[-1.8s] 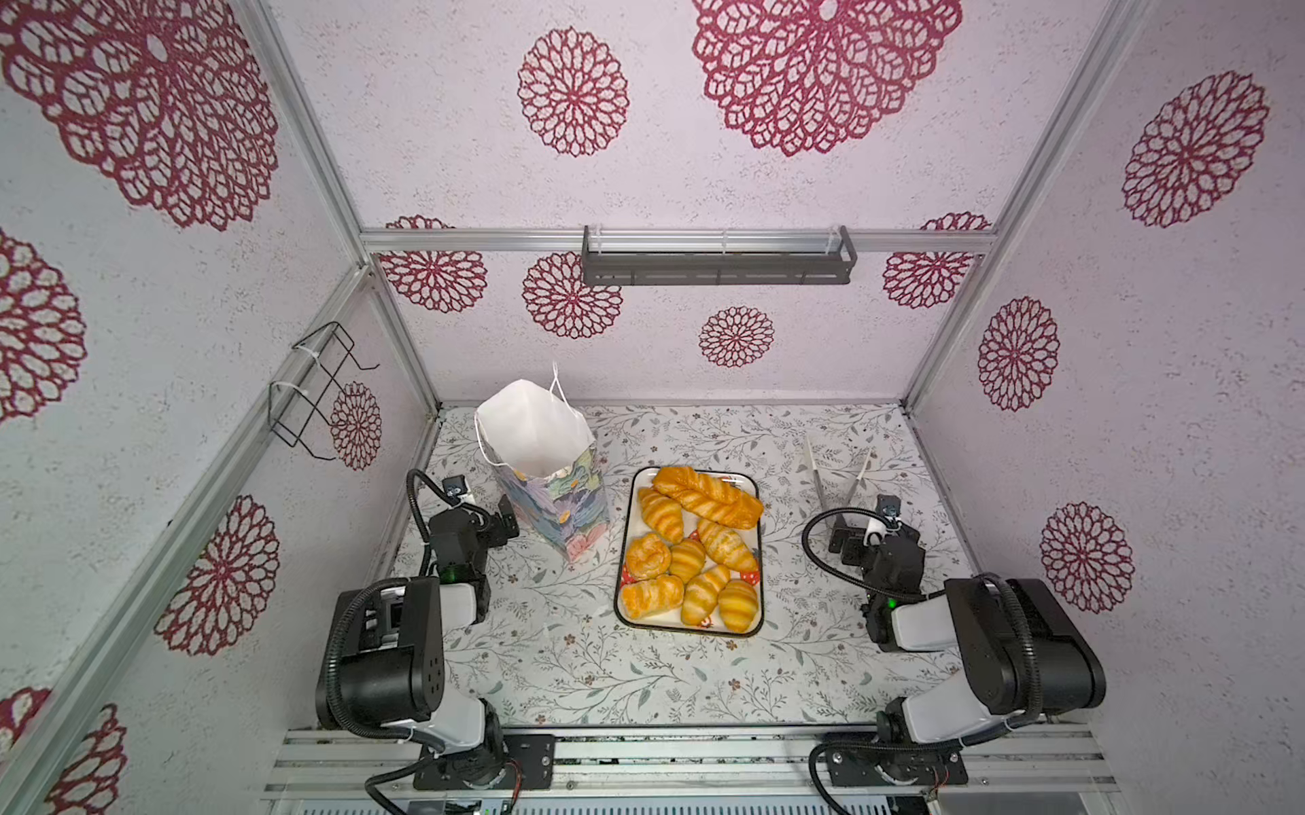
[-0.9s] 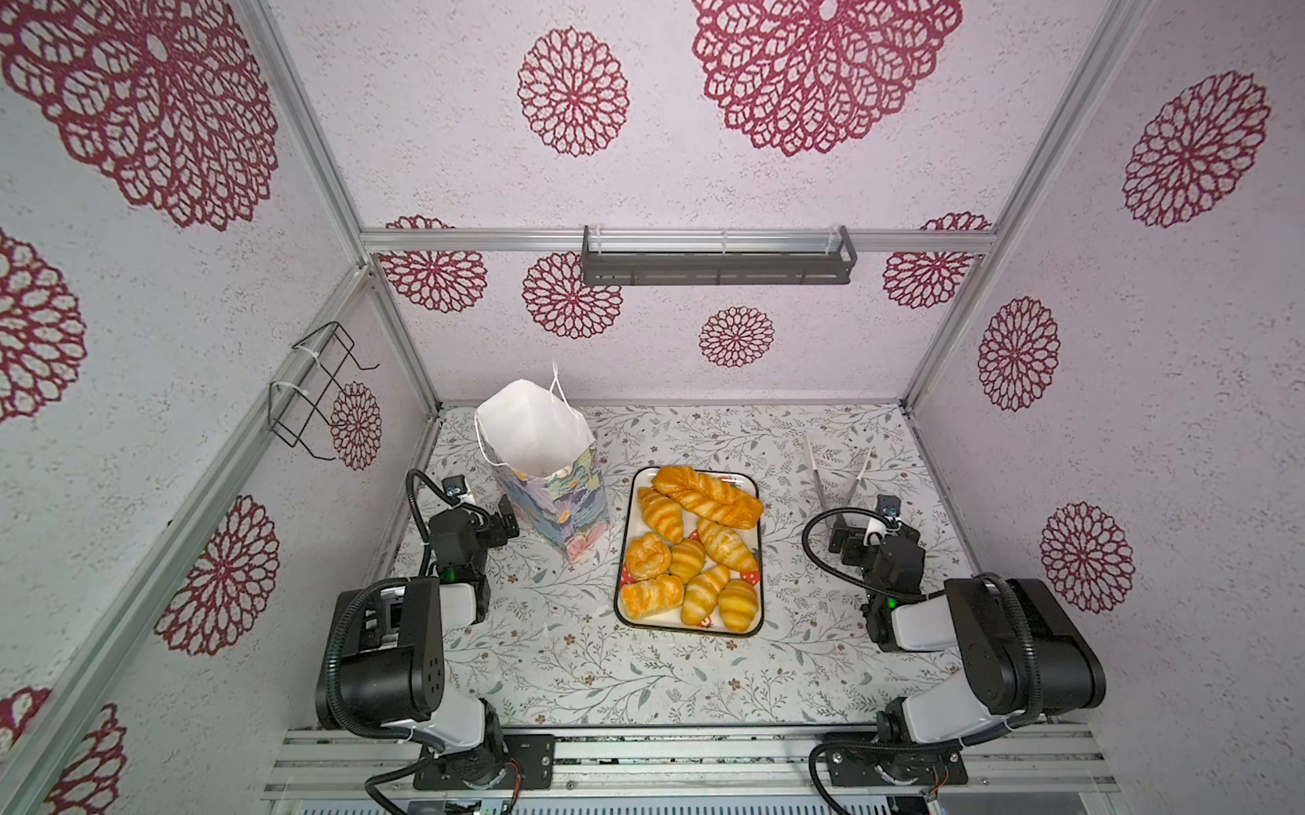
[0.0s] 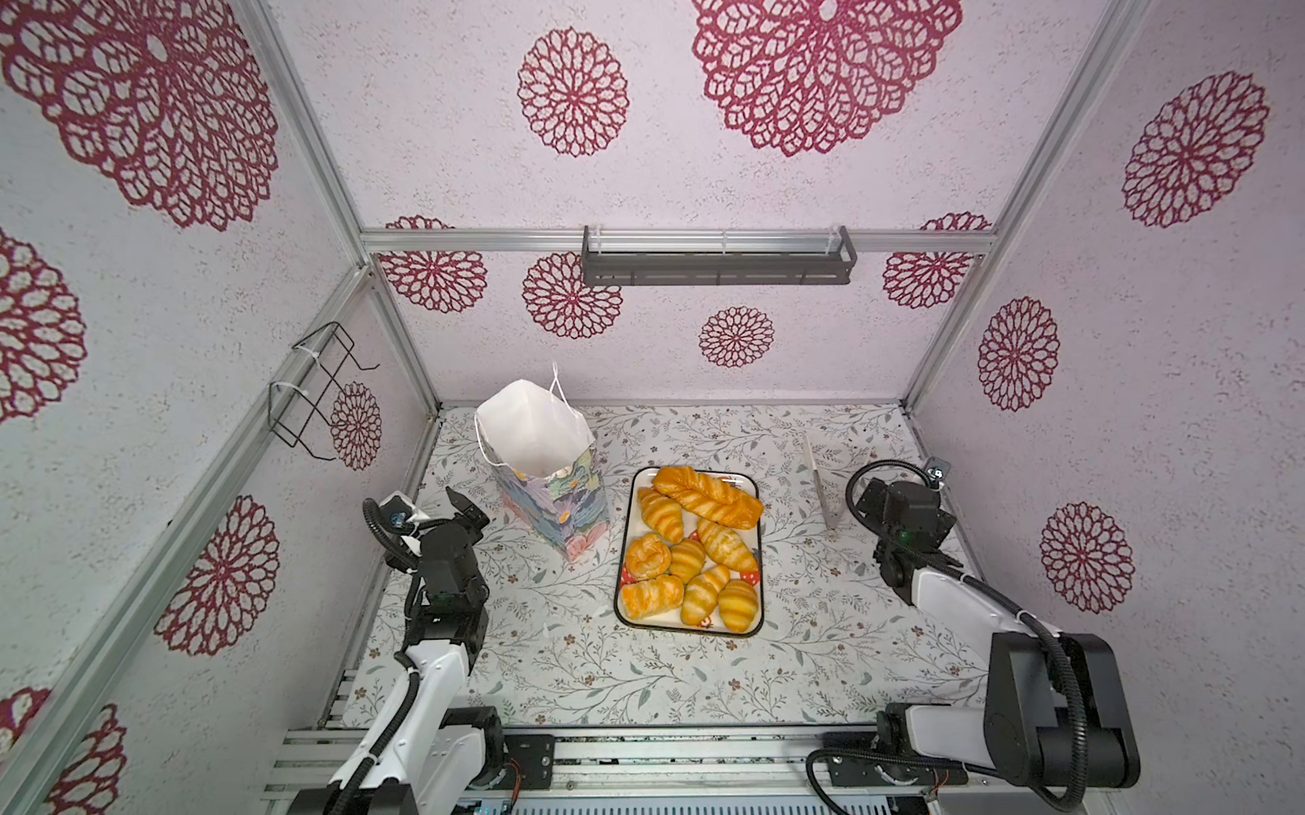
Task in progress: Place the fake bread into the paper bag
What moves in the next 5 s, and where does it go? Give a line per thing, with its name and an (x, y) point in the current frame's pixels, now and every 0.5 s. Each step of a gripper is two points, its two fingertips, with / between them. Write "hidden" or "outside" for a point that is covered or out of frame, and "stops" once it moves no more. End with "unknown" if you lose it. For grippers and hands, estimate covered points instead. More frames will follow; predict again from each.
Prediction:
robot's left gripper: (400, 530)/(449, 491) (400, 495)/(448, 452) (459, 445)/(509, 418) (479, 450)/(497, 440) (478, 450)/(480, 448) stops
robot's right gripper: (882, 484)/(933, 510) (885, 486)/(935, 515) (853, 489)/(902, 515) (847, 496)/(896, 520) (840, 491)/(886, 515) (820, 483)/(864, 503) (806, 500)/(850, 512) (810, 501)/(851, 511) (816, 500)/(852, 509) (821, 501)/(846, 507) (832, 495)/(852, 500)

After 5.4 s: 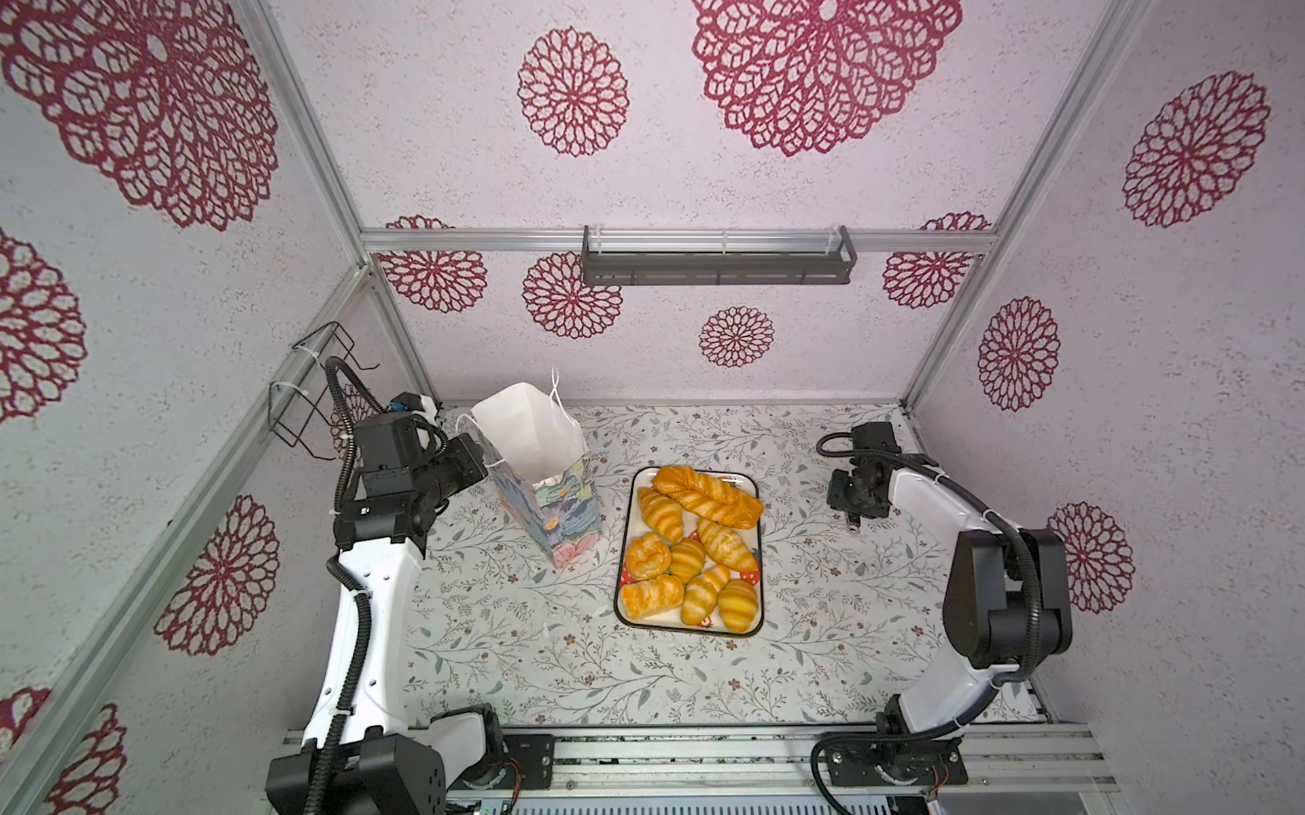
white-tipped tongs: (850, 471) (821, 475) (785, 517) (775, 564) (765, 603) (766, 620) (765, 623) (768, 625) (770, 605) (745, 557) (699, 502)
round striped bread roll: (736, 605) (736, 605) (736, 605) (736, 605) (736, 605) (736, 605) (736, 605) (738, 605) (734, 579) (706, 525) (658, 467)
robot's right gripper: (834, 500)/(852, 504) (801, 503)/(820, 504) (773, 542)/(794, 540) (771, 589)/(796, 586) (765, 636)/(794, 629) (769, 651)/(800, 644) (766, 651)/(797, 643) (769, 652)/(794, 645) (774, 634)/(794, 628) (751, 581)/(771, 576) (701, 527)/(719, 521)

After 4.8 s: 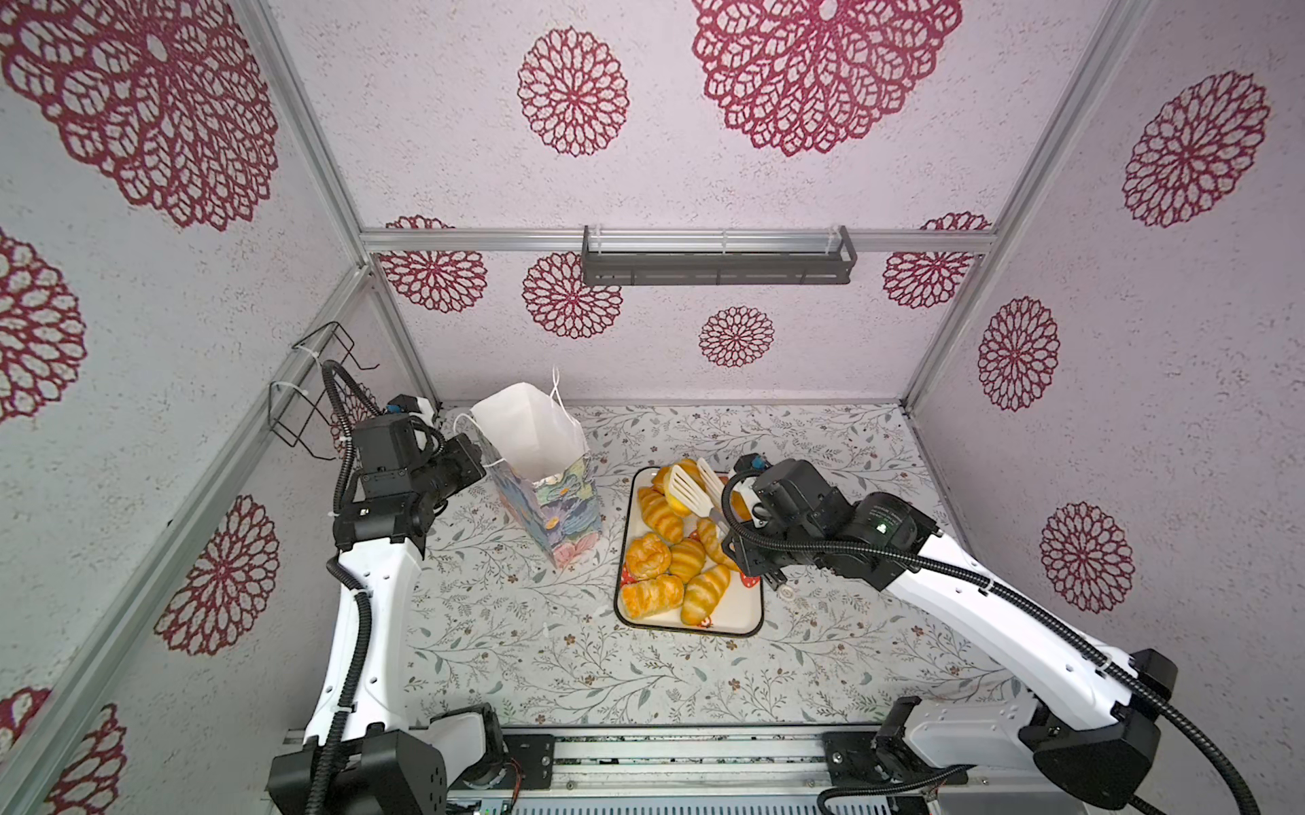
white-tipped tongs: (722, 524) (665, 471) (632, 440) (606, 423) (587, 435) (600, 456) (616, 446) (607, 448) (601, 448) (620, 446) (668, 451)
round striped bread roll: (683, 487) (620, 436) (583, 405) (554, 387) (541, 409) (562, 430) (579, 419) (570, 423) (561, 445) (553, 474) (548, 477)
robot's right gripper: (723, 548)/(742, 543) (668, 503)/(686, 495) (637, 474)/(655, 465) (609, 453)/(627, 443) (589, 466)/(606, 456) (616, 491)/(634, 480) (632, 480)/(651, 469) (615, 475)/(633, 463) (610, 482)/(635, 467) (615, 483)/(641, 467) (671, 488)/(699, 472)

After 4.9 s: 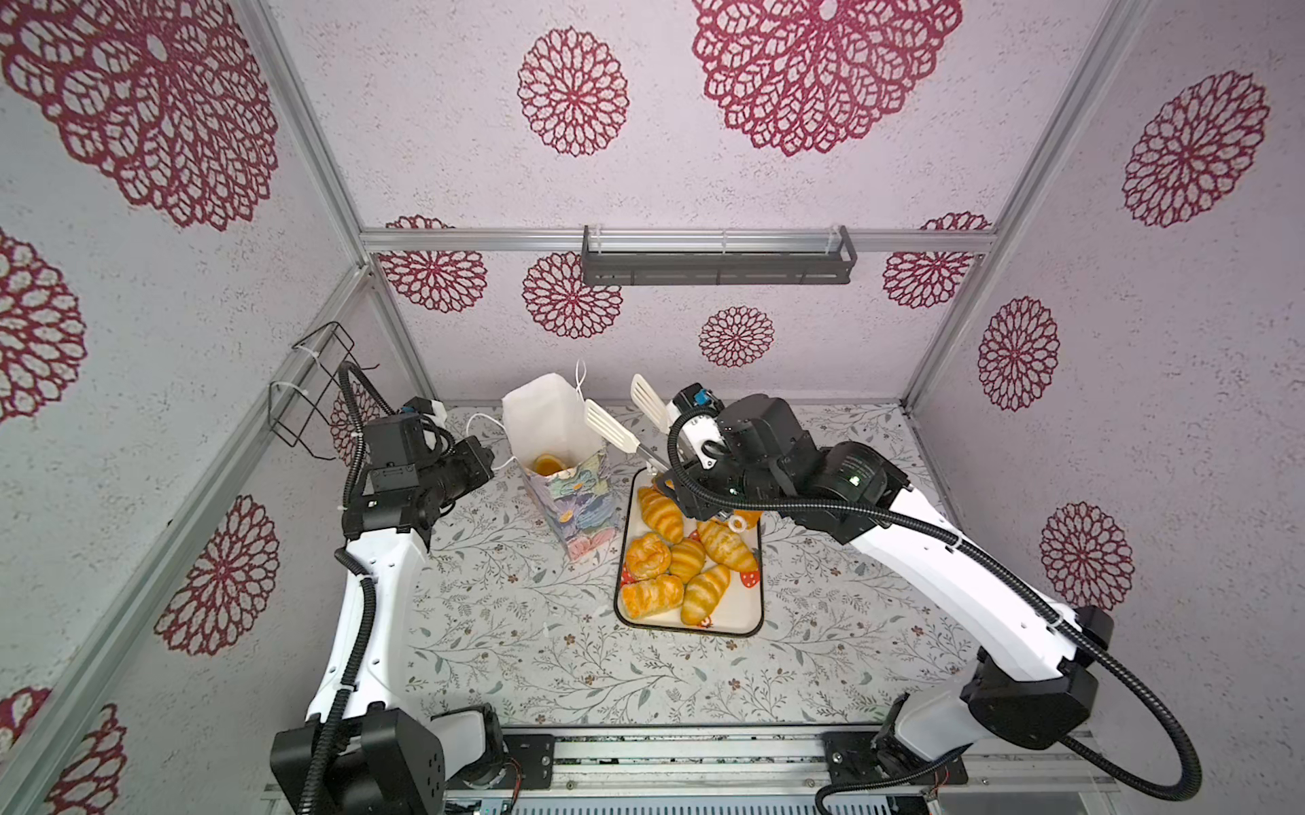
white-tipped tongs: (657, 442) (716, 486) (748, 526) (752, 544) (752, 558) (746, 562) (744, 562) (746, 564) (748, 558) (746, 534) (734, 499)
long striped bread roll: (726, 546) (726, 546) (726, 546) (726, 546) (726, 546) (726, 546) (726, 544) (728, 542) (726, 530) (718, 499) (693, 456)
robot's right gripper: (659, 482)/(686, 466) (718, 519)/(746, 507) (747, 555)/(777, 545) (755, 574)/(784, 564) (754, 584)/(782, 575) (751, 588)/(779, 578) (751, 591)/(778, 582) (754, 591)/(775, 584) (758, 581)/(774, 575) (751, 554)/(767, 549) (734, 522)/(750, 518)

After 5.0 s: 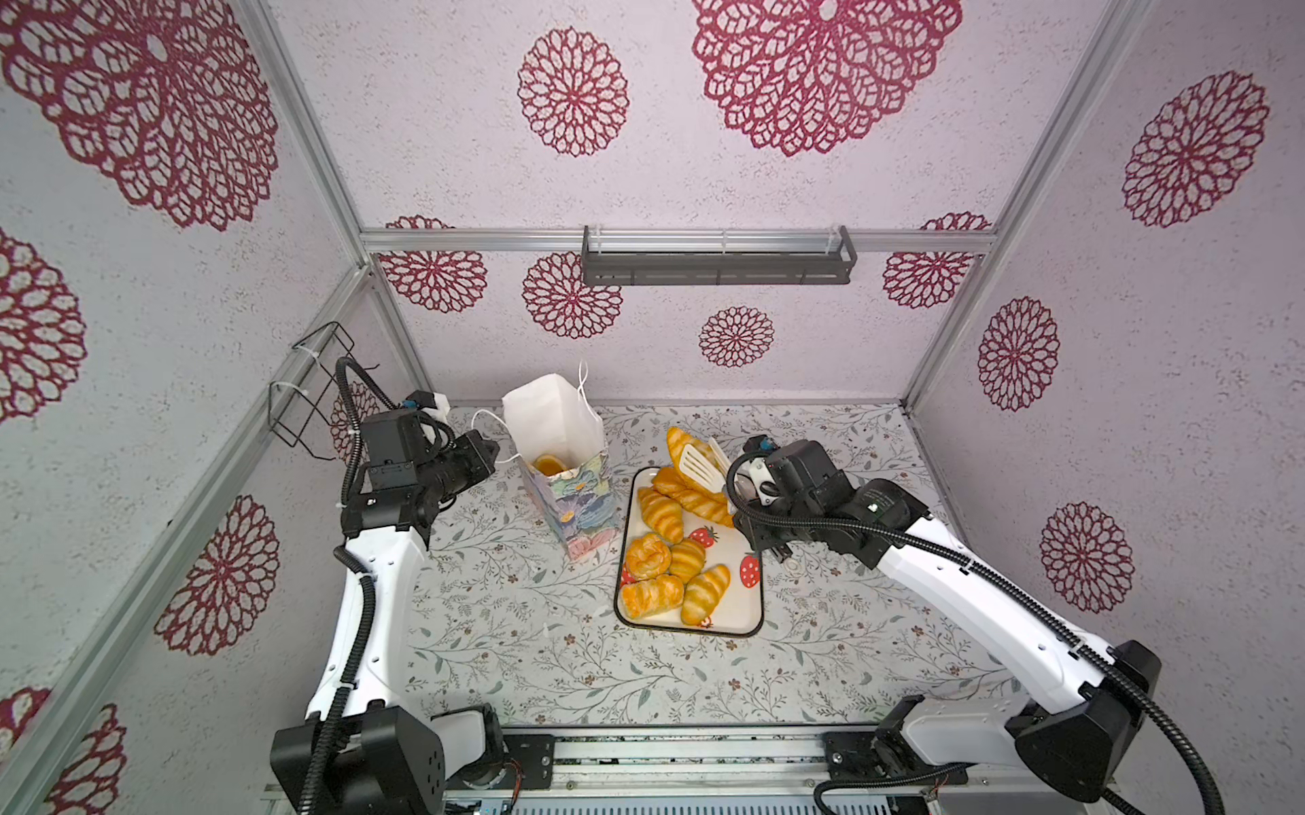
white-tipped tongs: (734, 499) (707, 480) (674, 464) (636, 449) (608, 443) (599, 445) (600, 444) (622, 436) (663, 449) (692, 475) (700, 503)
long striped bread roll: (693, 456) (663, 433) (628, 422) (589, 412) (563, 406) (559, 412) (563, 475) hidden hidden hidden hidden
robot's right gripper: (734, 522)/(750, 518) (709, 503)/(724, 498) (678, 491)/(694, 484) (644, 480)/(660, 473) (617, 473)/(633, 465) (604, 478)/(626, 467) (600, 477)/(627, 464) (625, 475)/(652, 461) (667, 483)/(695, 473) (689, 504)/(716, 497) (692, 531)/(718, 527)

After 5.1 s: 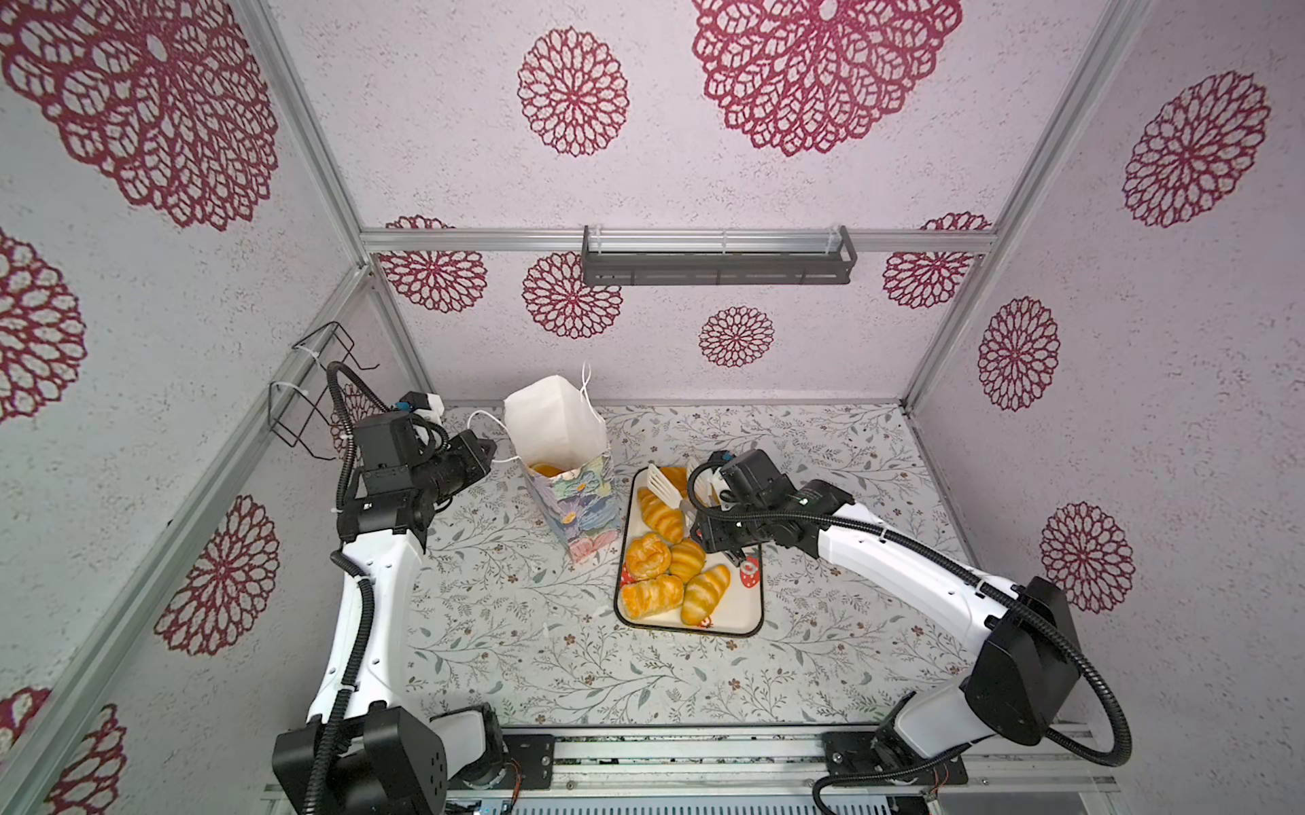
white-tipped tongs: (701, 507) (697, 524) (694, 531) (692, 533) (690, 533) (688, 530) (691, 532) (698, 523) (704, 507) (698, 489) (674, 469)
golden croissant: (661, 513) (661, 513) (661, 513) (661, 512) (660, 511) (659, 510) (659, 511) (659, 495) (661, 475) (647, 448) (619, 427)
robot's right gripper: (693, 534)/(718, 529) (690, 553)/(715, 549) (688, 557)/(712, 554) (686, 562)/(711, 559) (688, 564)/(713, 561) (680, 558)/(704, 555) (688, 559)/(703, 556) (694, 546)/(707, 543) (702, 533)/(716, 530) (691, 508)/(705, 505) (673, 491)/(687, 487)

